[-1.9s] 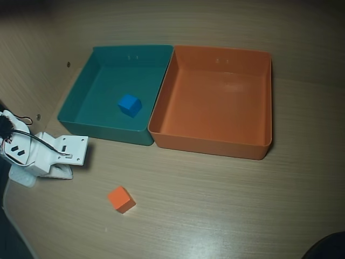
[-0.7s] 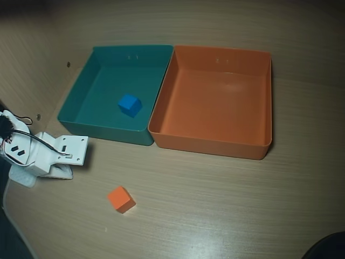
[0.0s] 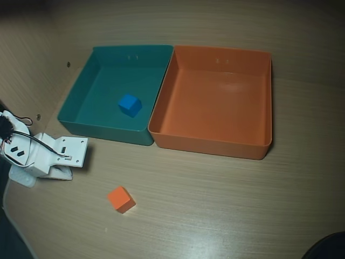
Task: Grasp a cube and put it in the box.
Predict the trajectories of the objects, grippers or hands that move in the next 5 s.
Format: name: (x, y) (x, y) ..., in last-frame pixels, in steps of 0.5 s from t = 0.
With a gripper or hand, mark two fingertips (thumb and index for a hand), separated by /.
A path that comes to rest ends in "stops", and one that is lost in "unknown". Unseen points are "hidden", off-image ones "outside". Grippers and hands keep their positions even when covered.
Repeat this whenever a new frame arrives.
gripper: (72, 181)/(72, 181) (72, 181)/(72, 181) (71, 179)/(71, 179) (68, 166)/(68, 166) (92, 162)/(93, 161) (116, 176)/(116, 176) (120, 188)/(120, 188) (121, 199)/(121, 199) (122, 204)/(122, 204) (124, 205)/(122, 192) (120, 203)/(114, 155)

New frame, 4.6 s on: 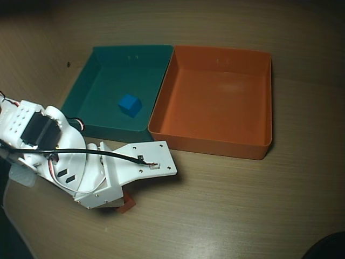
orange cube: (122, 200) (122, 200) (122, 200) hidden hidden hidden (128, 194) (132, 177) (145, 142) (173, 94) (194, 85)
gripper: (124, 205)/(121, 179) (120, 203)/(114, 155) (123, 207)/(115, 160) (123, 208)/(115, 163) (124, 209)/(115, 164) (126, 211)/(123, 194) (128, 211)/(125, 194) (132, 202)/(131, 183) (147, 163)/(146, 145) (186, 105)/(183, 88) (201, 101)/(196, 88)

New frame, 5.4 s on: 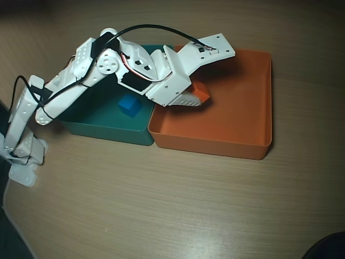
orange cube: (197, 92) (205, 114) (206, 118) stops
gripper: (203, 104)/(198, 90) (199, 101)/(187, 66) (199, 101)/(186, 65) (201, 102)/(189, 70) (203, 103)/(200, 93) (202, 103)/(202, 103) (184, 108)/(184, 108) (111, 118)/(111, 118) (79, 159)/(79, 159) (86, 187)/(86, 187) (72, 184)/(72, 184)

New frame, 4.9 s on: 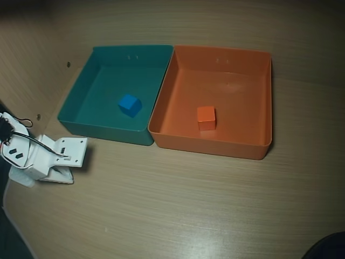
orange cube: (206, 118) (206, 118) (206, 118) (206, 118) (206, 118) (206, 115) (176, 142) (131, 197) stops
human hand: outside outside outside outside outside (197, 121)/(208, 99) (173, 151)/(188, 128) (126, 206)/(144, 187) outside outside outside
gripper: (73, 185)/(73, 185) (69, 184)/(69, 184) (69, 184)/(69, 184) (69, 184)/(69, 184) (69, 184)/(69, 184) (69, 184)/(69, 184) (69, 184)/(69, 184) (69, 184)/(69, 184) (69, 184)/(69, 184) (60, 175)/(60, 175) (98, 183)/(98, 183)

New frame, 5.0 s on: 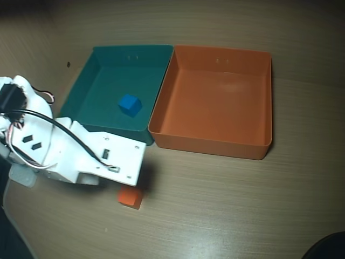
orange cube: (130, 196) (130, 196) (130, 196) hidden hidden hidden hidden hidden (143, 153) (157, 101) (183, 103)
gripper: (98, 183)/(98, 183) (111, 192)/(126, 154) (127, 200)/(141, 160) (124, 212)/(140, 173) (125, 213)/(140, 177) (131, 215)/(145, 178) (133, 212)/(139, 196) (139, 213)/(146, 195) (149, 166)/(155, 144) (165, 107)/(164, 90) (199, 105)/(197, 88)

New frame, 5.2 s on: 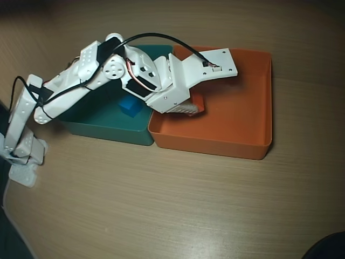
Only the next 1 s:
orange cube: (193, 104) (196, 111) (199, 111)
gripper: (201, 110)/(198, 95) (201, 109)/(196, 79) (198, 108)/(193, 70)

